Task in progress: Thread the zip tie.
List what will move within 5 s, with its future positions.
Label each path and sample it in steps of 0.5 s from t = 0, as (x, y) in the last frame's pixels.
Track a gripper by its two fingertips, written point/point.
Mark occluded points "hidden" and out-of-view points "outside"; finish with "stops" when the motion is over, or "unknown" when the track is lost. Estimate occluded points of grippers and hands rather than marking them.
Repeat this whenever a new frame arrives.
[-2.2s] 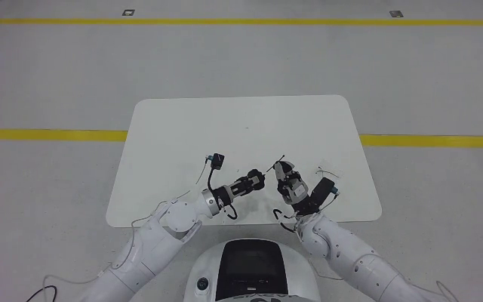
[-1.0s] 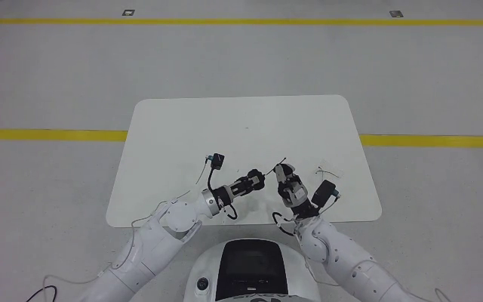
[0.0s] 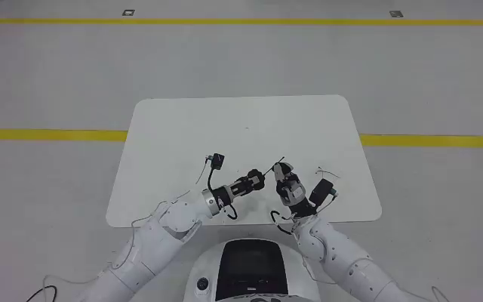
black zip tie: (275, 165) (273, 166) (272, 167) (271, 169) (270, 171) (270, 171) (271, 171) (265, 166) (260, 161) (261, 163) (263, 163)
robot's left gripper: (263, 176)/(263, 176) (263, 176)/(263, 176) (263, 176)/(263, 176) (263, 176)/(263, 176) (263, 176)/(263, 176) (263, 176)/(263, 176) (264, 177)/(264, 177) (253, 168)/(253, 168) (258, 170)/(258, 169) (260, 169)/(260, 169) (261, 174)/(261, 173)
robot's right gripper: (274, 163)/(275, 163) (273, 163)/(274, 163) (270, 166)/(271, 165) (271, 168)/(271, 168) (270, 169)/(270, 169) (269, 176)/(277, 169) (263, 207)/(289, 175) (264, 215)/(295, 178) (261, 212)/(293, 175) (260, 205)/(294, 170) (261, 197)/(298, 162)

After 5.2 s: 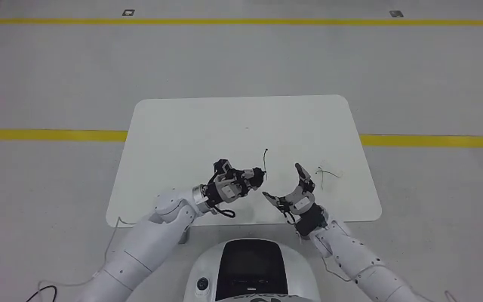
robot's right gripper: (260, 196)/(299, 162) (260, 187)/(286, 164) (264, 177)/(273, 169) (260, 176)/(269, 167) (262, 175)/(266, 170) (264, 173)/(265, 173) (267, 173)/(267, 173) (269, 174)/(269, 173) (272, 174)/(272, 174) (275, 174)/(275, 173) (277, 173)/(278, 173)

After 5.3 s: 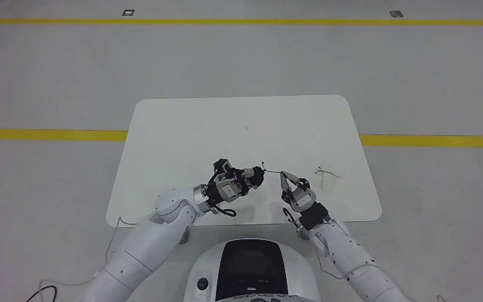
black zip tie: (270, 171) (272, 171) (274, 171) (276, 171) (276, 173) (275, 175) (275, 176) (262, 173) (255, 171) (253, 169) (251, 168)
black zip tie: (264, 171) (264, 171) (264, 171) (264, 171) (264, 171) (264, 171) (264, 171) (252, 169) (245, 167) (242, 166) (239, 164)
robot's left gripper: (263, 171)/(263, 171) (263, 171)/(263, 171) (263, 171)/(263, 171) (263, 171)/(263, 171) (263, 171)/(263, 171) (263, 171)/(263, 171) (263, 171)/(263, 171) (251, 170)/(251, 170) (246, 169)/(246, 169) (238, 164)/(238, 164) (238, 165)/(238, 164)
robot's right gripper: (279, 172)/(280, 172) (281, 171)/(282, 171) (283, 171)/(284, 171) (286, 171)/(287, 170) (288, 170)/(288, 170) (298, 172)/(299, 171) (283, 191)/(312, 166) (291, 195)/(323, 167) (290, 193)/(321, 166) (294, 191)/(326, 165) (294, 191)/(326, 165)

